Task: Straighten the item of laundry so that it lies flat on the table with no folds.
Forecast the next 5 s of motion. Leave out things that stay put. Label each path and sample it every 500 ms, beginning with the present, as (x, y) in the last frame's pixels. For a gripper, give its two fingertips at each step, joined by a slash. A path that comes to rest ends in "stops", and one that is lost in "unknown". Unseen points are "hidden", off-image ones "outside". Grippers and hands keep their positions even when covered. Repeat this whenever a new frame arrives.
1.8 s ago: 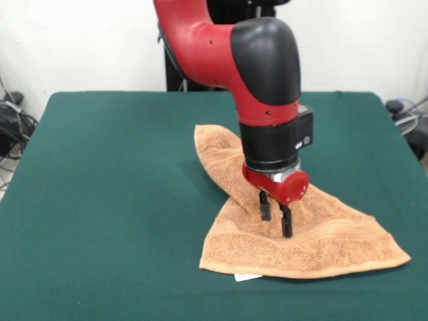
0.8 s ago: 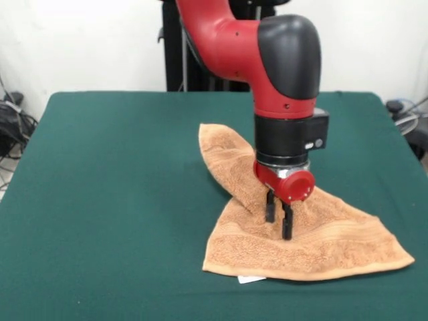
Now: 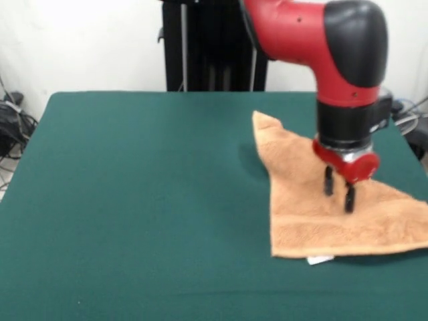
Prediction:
red gripper with black fingers: (328, 195)/(348, 212) (327, 160)/(350, 179) (235, 183)/(257, 205) (139, 206)/(158, 231) (111, 222)/(132, 249) (127, 232)/(153, 261) (166, 236)/(201, 266) (210, 236)/(254, 265) (239, 233)/(287, 261) (231, 222)/(274, 249) (209, 237)/(247, 265)

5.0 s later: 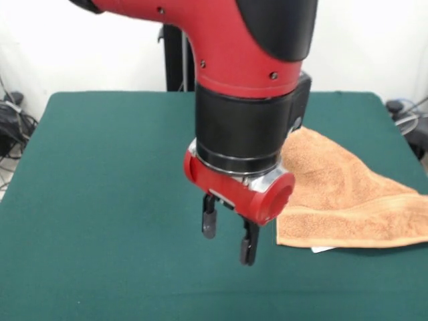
red gripper with black fingers: (209, 237)/(247, 265) (198, 255)/(232, 282) (205, 253)/(236, 279) (215, 255)/(245, 280) (244, 243)/(276, 265) (264, 222)/(298, 244) (266, 213)/(300, 233) (257, 226)/(290, 246) (259, 248)/(290, 268) (269, 243)/(297, 260) (267, 231)/(294, 248)

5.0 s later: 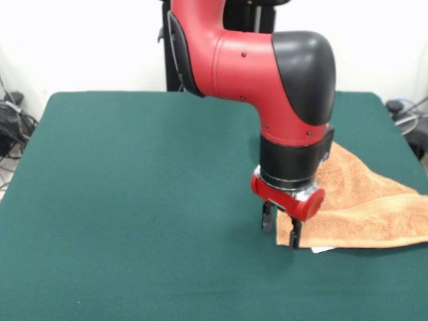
red gripper with black fingers: (267, 231)/(294, 248) (263, 232)/(289, 249) (264, 234)/(289, 252) (265, 235)/(286, 251) (267, 238)/(275, 244) (267, 238)/(275, 245) (267, 239)/(275, 246) (266, 239)/(274, 247) stops

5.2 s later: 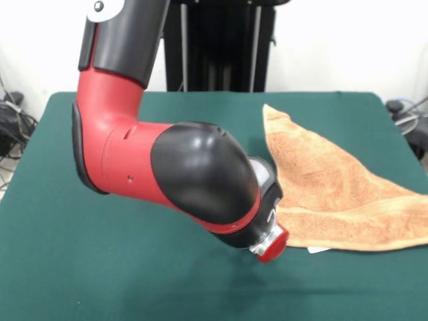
red gripper with black fingers: (264, 241)/(272, 249) (264, 243)/(272, 251) (263, 245)/(271, 252) (261, 245)/(270, 252) (230, 266)/(241, 272) (146, 303)/(160, 305) (80, 320)/(95, 320) (109, 320)/(124, 320) (187, 305)/(202, 306) (271, 254)/(284, 258) (307, 212)/(319, 217)

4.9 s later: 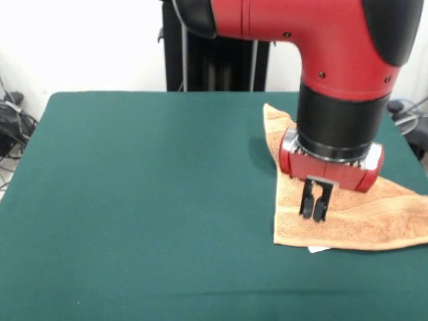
orange towel: (336, 194) (336, 194) (336, 194) (336, 194) (336, 194) (336, 194) (336, 195) (336, 195) (328, 205) (291, 237) (241, 260)
red gripper with black fingers: (306, 217)/(318, 221) (310, 194)/(322, 197) (333, 181)/(344, 185) (367, 183)/(378, 186) (361, 200)/(371, 203) (340, 216)/(350, 219) (340, 217)/(350, 221) (340, 219)/(350, 223) (328, 231)/(338, 235) (272, 275)/(282, 279) (190, 304)/(203, 311)

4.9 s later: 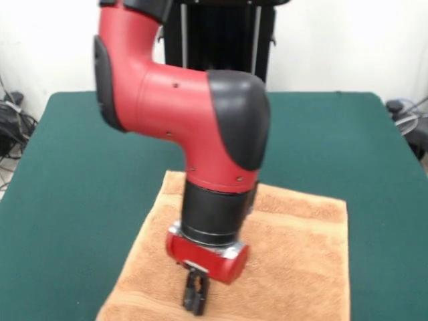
orange towel: (241, 261) (241, 258) (253, 253) stops
red gripper with black fingers: (188, 309)/(198, 314) (199, 286)/(221, 296) (229, 258)/(263, 273) (250, 239)/(286, 253) (262, 227)/(295, 239) (264, 229)/(281, 236) (261, 234)/(272, 238) (240, 241)/(250, 246) (194, 246)/(204, 251) (153, 249)/(161, 255) (150, 254)/(159, 260)

